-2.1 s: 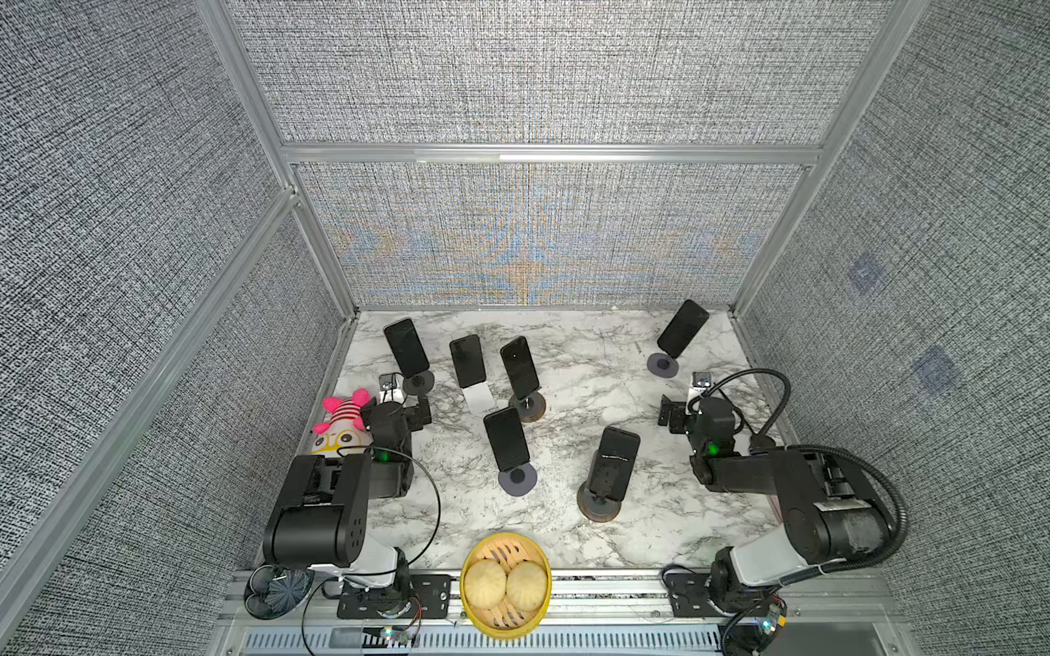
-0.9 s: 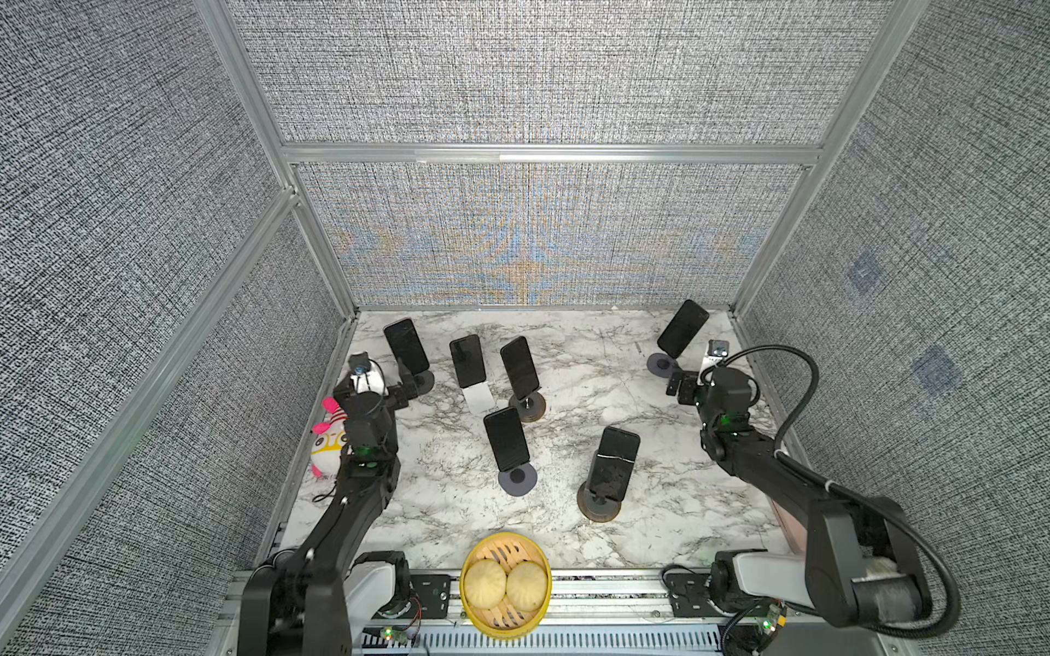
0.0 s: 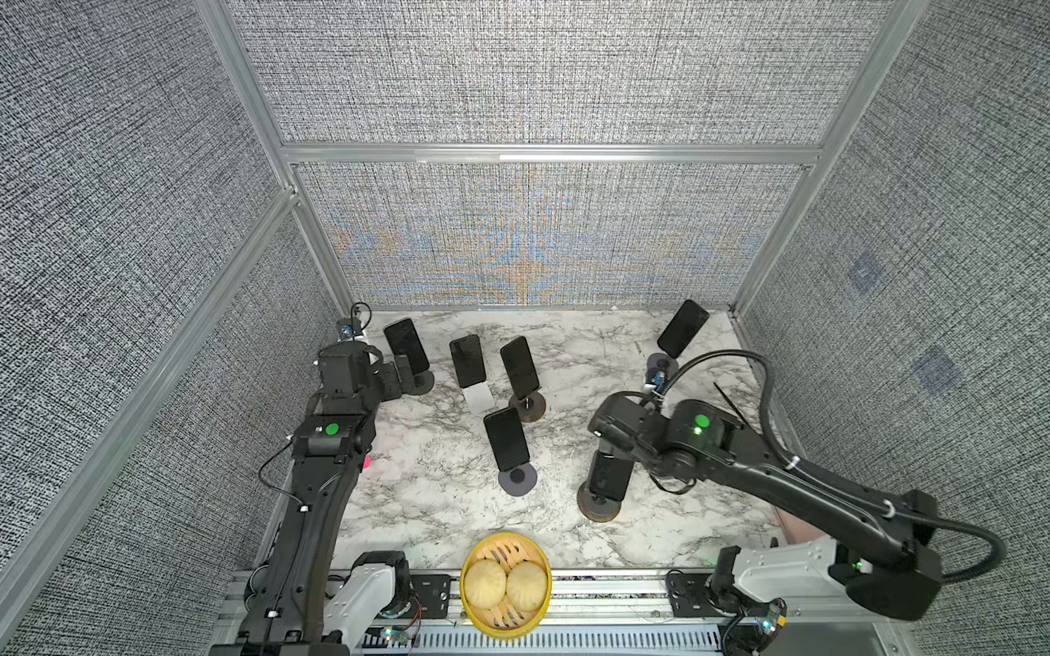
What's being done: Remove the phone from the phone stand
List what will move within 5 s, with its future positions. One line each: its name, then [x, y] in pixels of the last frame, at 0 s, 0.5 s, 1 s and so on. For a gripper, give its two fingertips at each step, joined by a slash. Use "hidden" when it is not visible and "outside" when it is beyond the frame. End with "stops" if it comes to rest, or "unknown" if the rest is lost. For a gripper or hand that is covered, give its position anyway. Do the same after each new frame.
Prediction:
black smartphone: [614, 464] [614, 464] [614, 464] [614, 464] [612, 461] [623, 447] [659, 420] [672, 415] [670, 415] stops
robot's right gripper: [614, 426]/[666, 435] [600, 436]/[646, 450] [603, 438]/[642, 452] [600, 441]/[636, 452] [599, 440]/[632, 450] [598, 427]/[633, 436] [641, 391]/[677, 397] [658, 392]/[689, 394] [652, 396]/[678, 394] [647, 398]/[673, 396] [642, 402]/[668, 401]

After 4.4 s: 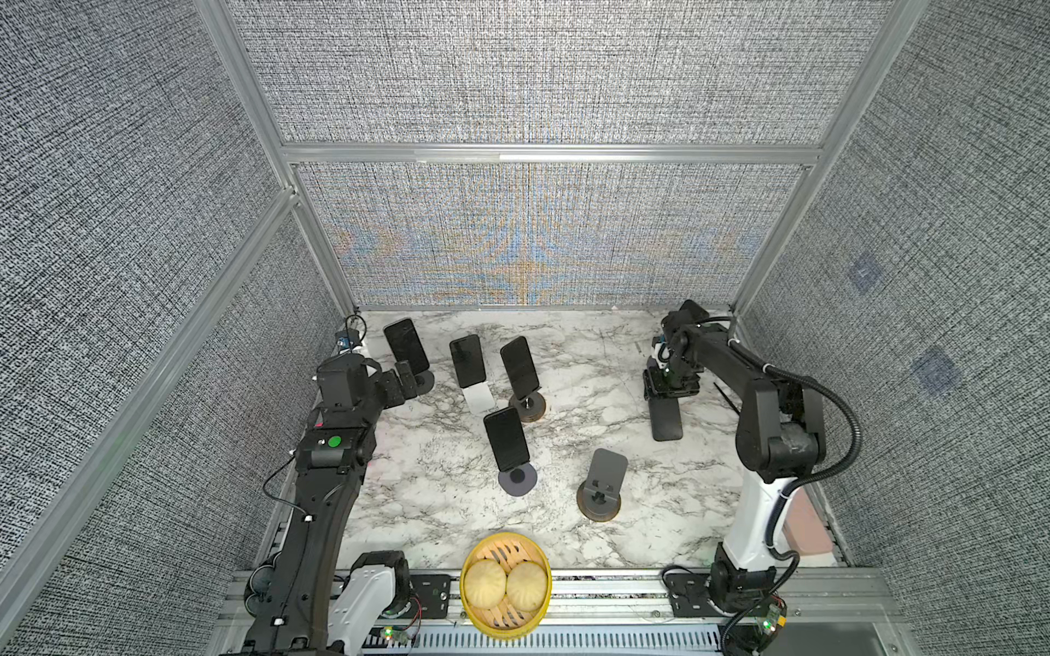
robot's left gripper: [360, 376]/[407, 364] [361, 377]/[407, 365] [362, 378]/[408, 366] [362, 378]/[408, 366] [360, 370]/[409, 362] [480, 353]/[529, 377] [587, 411]/[628, 437] [597, 442]/[637, 468] [593, 451]/[628, 472] [591, 441]/[622, 456] [586, 430]/[628, 451]
robot's right gripper: [647, 397]/[673, 395] [643, 401]/[668, 399] [642, 404]/[667, 403] [638, 403]/[670, 402] [639, 398]/[676, 397] [649, 412]/[690, 416] [675, 418]/[717, 430] [681, 415]/[722, 429] stops

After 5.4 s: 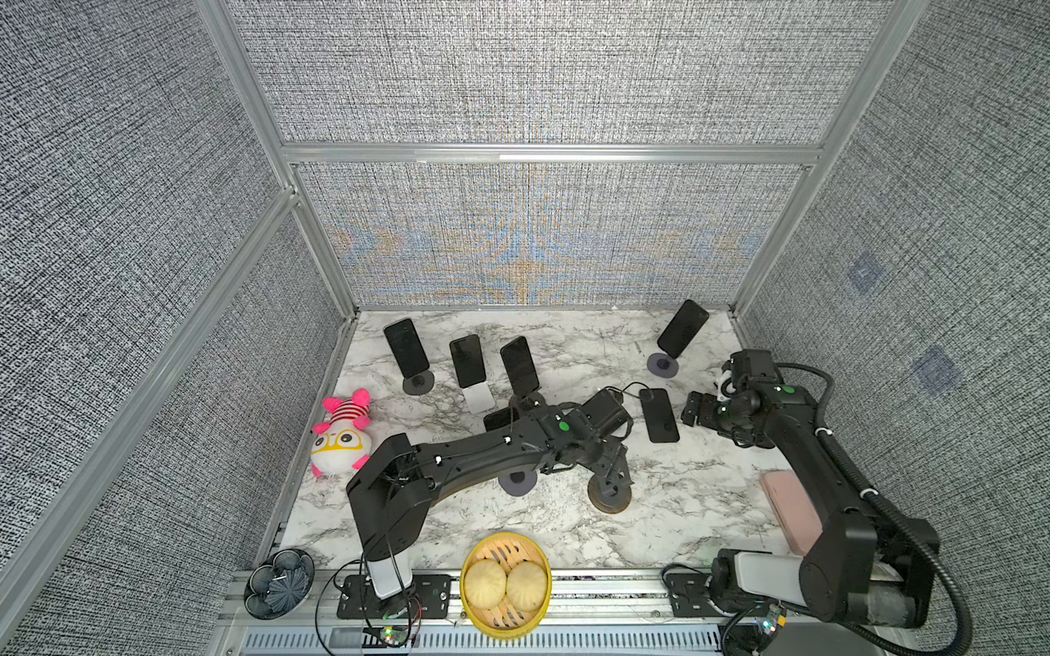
grey phone stand with wooden base: [610, 481] [614, 481] [607, 424] [601, 364] stops
robot's left gripper: [590, 446]/[620, 463] [607, 451]/[614, 455] [622, 429]/[623, 430] [612, 337]/[613, 337] [610, 324]/[611, 324] [606, 336]/[607, 336] [598, 337]/[608, 338] [589, 329]/[614, 332] [568, 300]/[605, 314] [524, 308]/[564, 326] [528, 373]/[566, 395]
robot's right gripper: [683, 416]/[724, 429] [683, 416]/[724, 429] [684, 415]/[725, 428] [685, 414]/[727, 427] [684, 423]/[726, 436] [685, 424]/[726, 436] [685, 424]/[727, 436] [688, 421]/[730, 434] [699, 377]/[741, 396] [703, 330]/[730, 343] [691, 319]/[708, 326]

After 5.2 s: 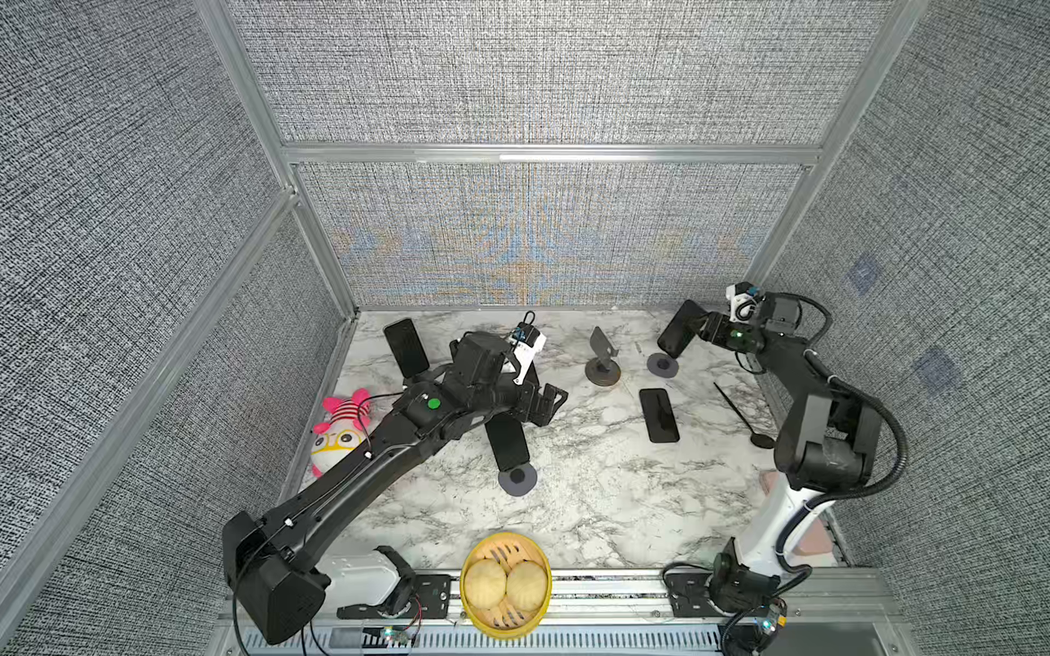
black smartphone: [682, 328] [682, 328] [681, 331] [671, 345] [662, 359] [653, 372] [649, 376] [648, 378] [646, 379] [642, 382] [633, 396]
robot's left gripper: [528, 376]/[566, 396] [534, 377]/[572, 394] [543, 375]/[580, 390] [546, 365]/[583, 380] [584, 346]/[620, 369] [631, 361]/[664, 385] [636, 374]/[667, 390] [636, 376]/[667, 391] [637, 379]/[663, 390] [636, 381]/[663, 392] [618, 395]/[647, 396]
robot's right gripper: [691, 321]/[705, 327] [691, 324]/[700, 327] [693, 323]/[697, 325] [696, 321]/[699, 322] [702, 318]/[704, 318] [666, 368]/[668, 369] [661, 369]/[662, 369] [661, 369]/[662, 369] [659, 369]/[660, 370] [654, 365]/[663, 369] [682, 381]/[698, 391]

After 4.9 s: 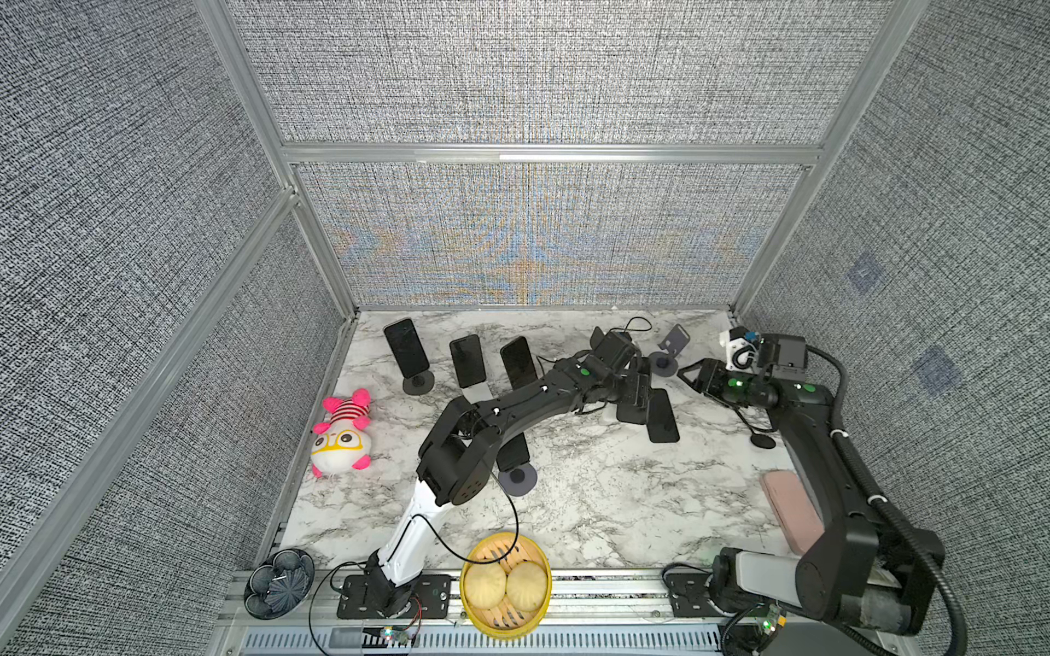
black smartphone: [633, 394] [632, 405] [620, 415] [625, 420] stops
robot's left gripper: [623, 389]/[652, 393] [618, 403]/[648, 400] [606, 414]/[634, 411] [612, 419]/[641, 416] [616, 416]/[650, 412] [616, 416]/[651, 411] [609, 390]/[649, 390] [569, 338]/[617, 345] [453, 325]/[503, 334] [405, 348]/[453, 354] [419, 357]/[463, 360]
robot's right gripper: [677, 372]/[692, 381] [688, 393]/[704, 403] [691, 396]/[708, 406] [691, 399]/[707, 410] [689, 404]/[706, 415] [687, 403]/[703, 413] [685, 401]/[703, 411] [671, 394]/[693, 402] [638, 388]/[663, 386] [567, 383]/[595, 369] [513, 377]/[542, 358]

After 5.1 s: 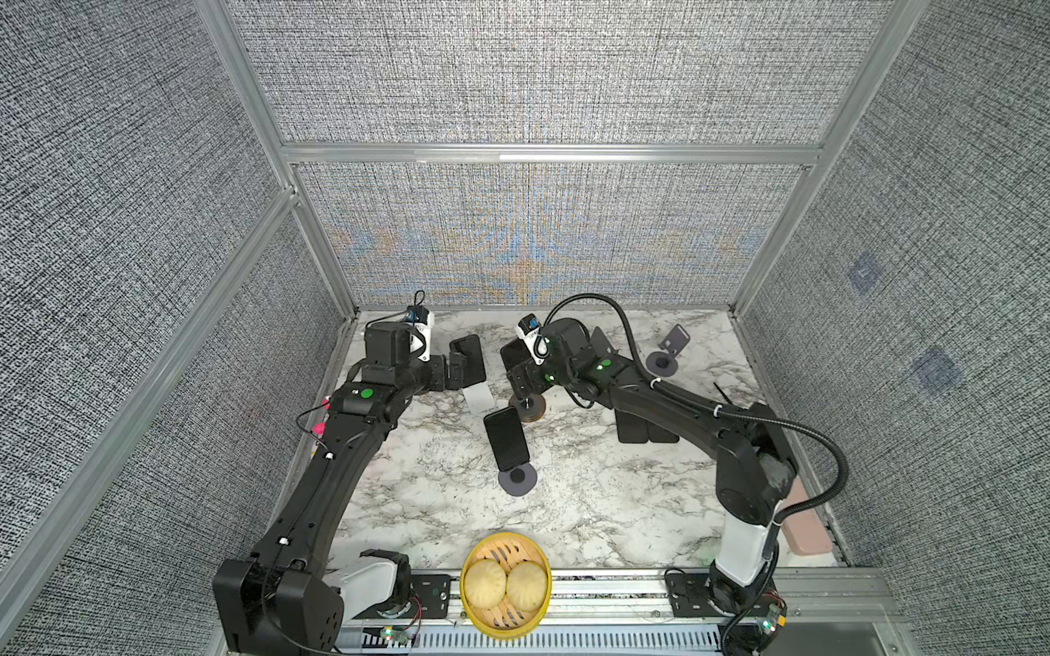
black smartphone: [520, 366] [520, 366] [520, 366] [521, 366] [522, 366] [535, 368] [561, 372] [589, 392] [606, 414] stops
robot's right gripper: [509, 374]/[540, 356] [503, 362]/[536, 346] [502, 367]/[532, 353] [503, 364]/[530, 352] [505, 363]/[529, 353] [514, 360]/[538, 351] [536, 355]/[563, 349] [589, 389]/[617, 386] [591, 402]/[618, 401] stops

